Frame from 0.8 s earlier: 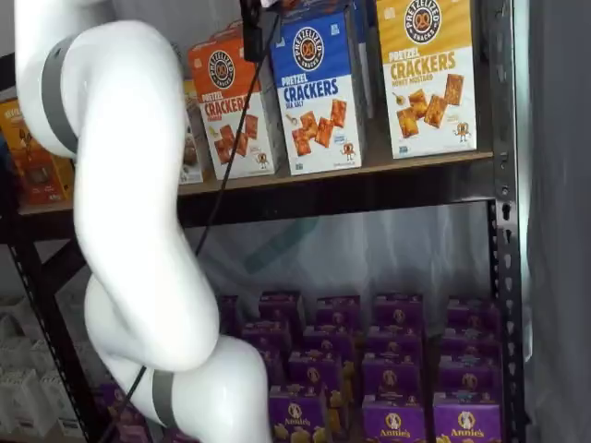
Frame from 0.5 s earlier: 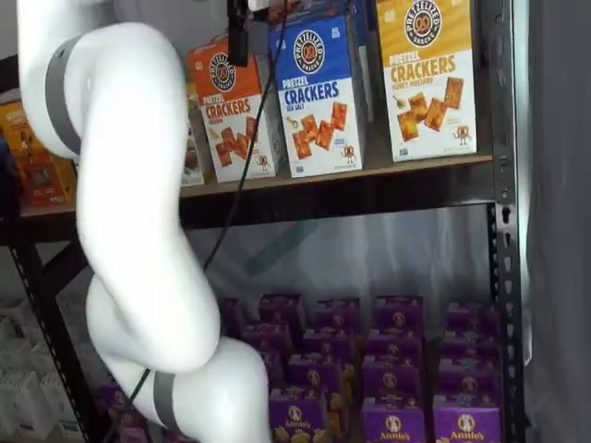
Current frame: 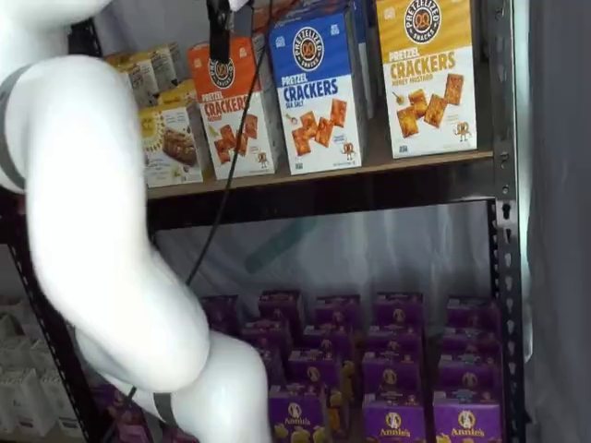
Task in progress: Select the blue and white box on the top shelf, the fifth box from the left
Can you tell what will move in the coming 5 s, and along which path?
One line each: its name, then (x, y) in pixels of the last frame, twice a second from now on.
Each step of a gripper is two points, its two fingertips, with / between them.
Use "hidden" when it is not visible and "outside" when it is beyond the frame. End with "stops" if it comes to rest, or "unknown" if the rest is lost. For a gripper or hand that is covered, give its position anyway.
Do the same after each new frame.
black robot gripper: (220, 63)/(225, 54) (233, 50)/(236, 42) (257, 44)/(261, 37) (279, 41)/(282, 33) (290, 46)/(293, 39) (293, 51)/(296, 44) (292, 57)/(297, 50) (293, 62)/(298, 55) (295, 63)/(299, 57) (293, 63)/(297, 57) (288, 62)/(292, 57)

